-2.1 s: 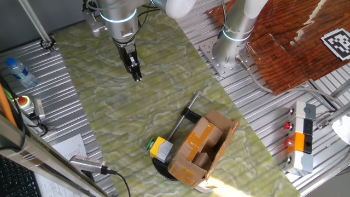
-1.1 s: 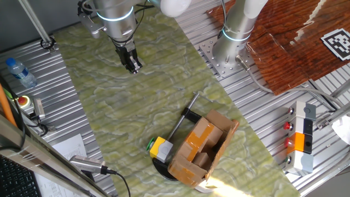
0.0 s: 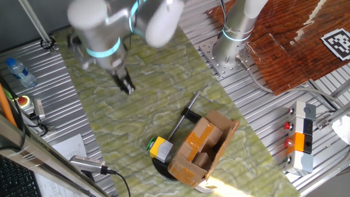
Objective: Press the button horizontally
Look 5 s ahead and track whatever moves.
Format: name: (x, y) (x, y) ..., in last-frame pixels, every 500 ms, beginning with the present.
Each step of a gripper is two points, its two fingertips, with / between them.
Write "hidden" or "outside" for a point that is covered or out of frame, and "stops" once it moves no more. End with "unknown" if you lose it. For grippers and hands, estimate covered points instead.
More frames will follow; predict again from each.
gripper: (128, 93)/(128, 93) (131, 107)/(131, 107) (127, 120)/(127, 120) (131, 120)/(131, 120) (130, 121)/(130, 121) (130, 122)/(130, 122) (131, 123)/(131, 123) (135, 126)/(135, 126) (141, 133)/(141, 133) (144, 136)/(144, 136) (145, 139)/(145, 139)

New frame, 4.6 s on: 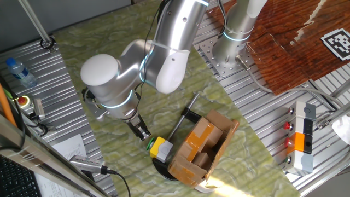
gripper: (145, 136)/(145, 136) (145, 140)/(145, 140) (146, 141)/(146, 141) (147, 142)/(147, 142) stops

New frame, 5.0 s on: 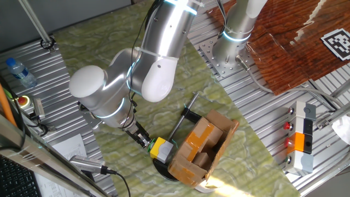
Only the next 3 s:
gripper: (149, 143)/(149, 143) (145, 141)/(145, 141) (140, 138)/(140, 138) (130, 130)/(130, 130) (120, 115)/(120, 115) (116, 99)/(116, 99) (115, 97)/(115, 97)

